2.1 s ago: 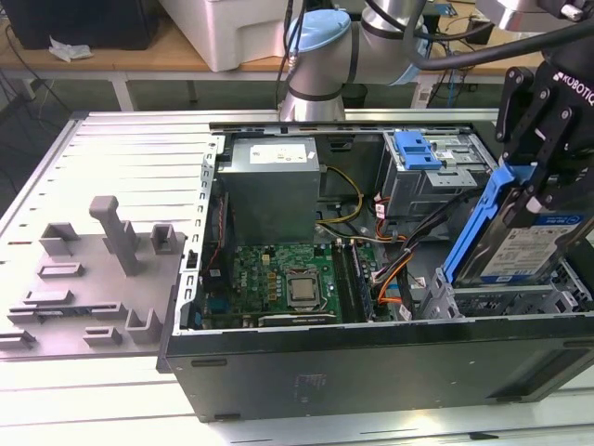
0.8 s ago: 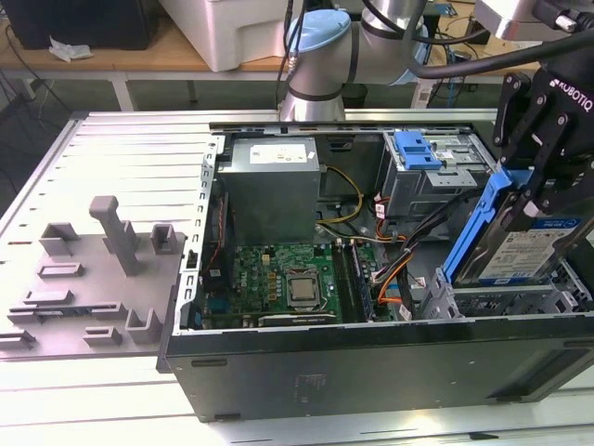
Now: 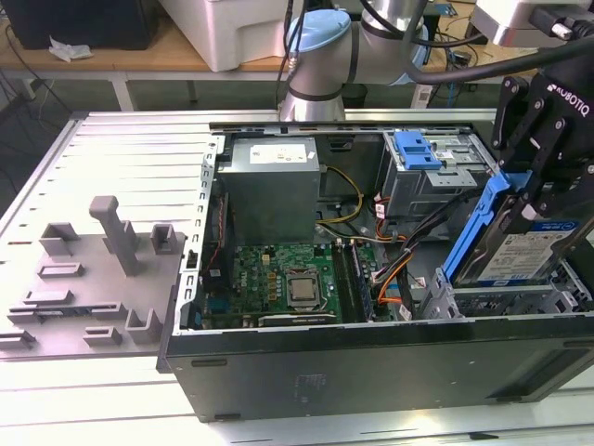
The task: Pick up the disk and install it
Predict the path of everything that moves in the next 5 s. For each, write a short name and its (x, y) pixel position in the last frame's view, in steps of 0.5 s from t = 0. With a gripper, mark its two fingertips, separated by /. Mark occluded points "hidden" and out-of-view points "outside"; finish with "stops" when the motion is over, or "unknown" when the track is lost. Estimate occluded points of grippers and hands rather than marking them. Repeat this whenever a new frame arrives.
hard disk in blue caddy: (520, 234) (519, 236) (517, 238) (516, 241) (515, 242) (515, 243) (514, 244) (511, 249) (498, 268) (486, 288) (478, 299)
gripper: (498, 207)/(512, 229) (497, 209)/(510, 231) (495, 212)/(508, 234) (494, 214)/(507, 236) (493, 216)/(506, 238) (492, 217)/(505, 239) stops

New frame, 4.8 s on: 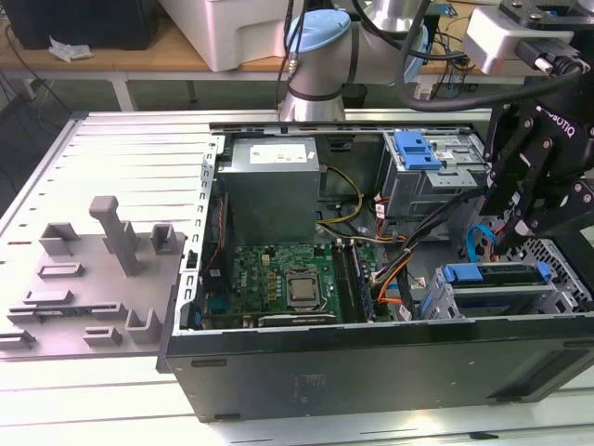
gripper: (490, 215)/(507, 243) (490, 215)/(507, 243) (490, 215)/(507, 243) (489, 208)/(505, 235) (494, 210)/(512, 235) (505, 207)/(523, 231) (523, 198)/(543, 219) (536, 194)/(552, 207) (527, 190)/(543, 202) (522, 194)/(536, 206) (521, 196)/(533, 207)

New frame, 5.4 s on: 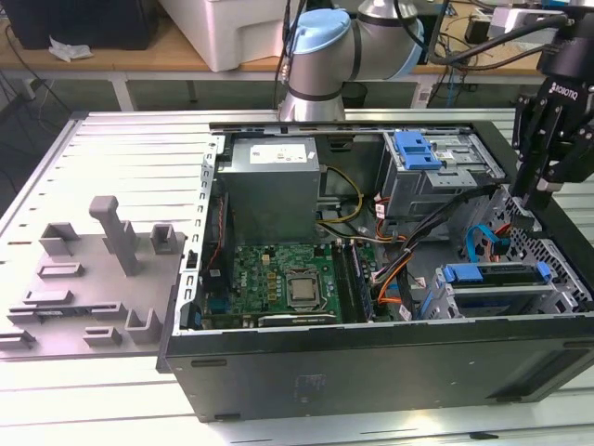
gripper: (520, 196)/(531, 208) (516, 186)/(527, 197) (517, 190)/(528, 200) (517, 195)/(528, 205) (517, 199)/(527, 209) (518, 204)/(529, 215) (518, 209)/(529, 220) (517, 212)/(528, 223) stops

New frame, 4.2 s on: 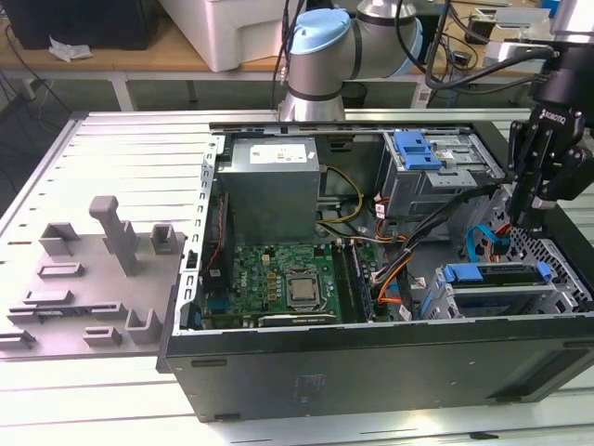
black power cable connector: (522, 223) (522, 223) (522, 223) (522, 223) (522, 223) (521, 223) (519, 226) (517, 227) (513, 227) (509, 227) (506, 227)
gripper: (516, 214)/(527, 225) (515, 214)/(526, 224) (515, 214)/(526, 223) (515, 214)/(526, 223) (514, 215)/(526, 224) (517, 218)/(522, 223) (518, 221)/(521, 223) (518, 221)/(521, 223) (514, 220)/(517, 222) (508, 220)/(511, 222) (504, 221)/(507, 223)

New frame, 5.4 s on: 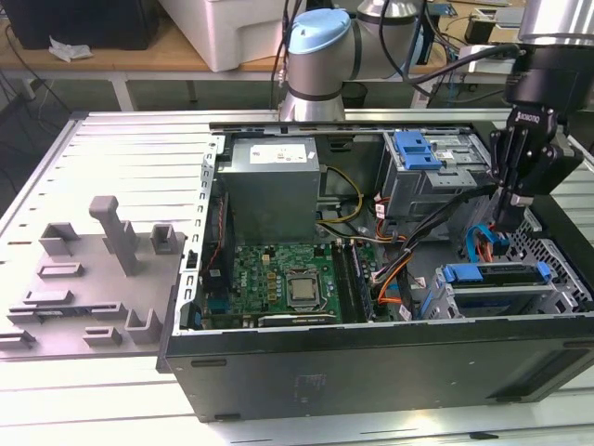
black power cable connector: (505, 228) (507, 229) (509, 232) (512, 235) (515, 238) (516, 240) (516, 242) (515, 244) (513, 247) stops
gripper: (505, 221)/(508, 223) (506, 223)/(509, 226) (509, 224)/(512, 227) (512, 228)/(515, 231) (514, 232)/(517, 235) (516, 233)/(519, 236) (517, 233)/(520, 236) (516, 235)/(519, 238) (516, 237)/(520, 241) stops

